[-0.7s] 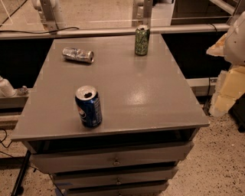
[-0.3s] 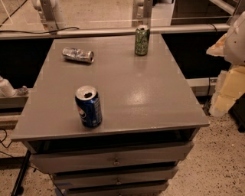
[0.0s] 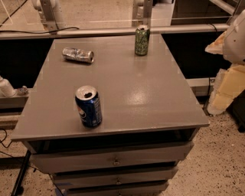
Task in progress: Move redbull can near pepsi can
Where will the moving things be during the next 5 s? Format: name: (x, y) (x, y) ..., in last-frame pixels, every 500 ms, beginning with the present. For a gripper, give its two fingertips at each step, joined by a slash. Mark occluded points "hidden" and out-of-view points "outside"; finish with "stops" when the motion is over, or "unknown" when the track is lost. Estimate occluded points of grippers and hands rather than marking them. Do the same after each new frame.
robot gripper with yellow fingers: (212, 112)/(206, 50) (177, 95)/(179, 40) (145, 83)/(153, 34) (124, 78)/(136, 33) (121, 78)/(134, 33) (107, 75)/(125, 33) (96, 72)/(117, 36) (88, 70)/(109, 40) (81, 70)/(103, 44) (78, 66)/(98, 46) (80, 63)/(93, 49)

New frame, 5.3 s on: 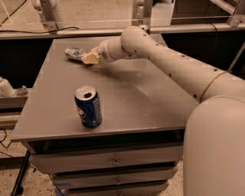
dented silver Red Bull can: (80, 55) (88, 56) (99, 65) (109, 77) (116, 92) (117, 102) (119, 106) (120, 107) stops
robot gripper with yellow fingers: (83, 60)/(90, 51) (90, 61)/(97, 52) (103, 69)/(110, 59) (116, 82)/(122, 70) (124, 98)/(130, 84) (126, 107)/(132, 93) (128, 111)/(133, 96) (130, 115)/(137, 94) (132, 127)/(144, 88) (144, 114)/(159, 75) (156, 102)/(175, 61)

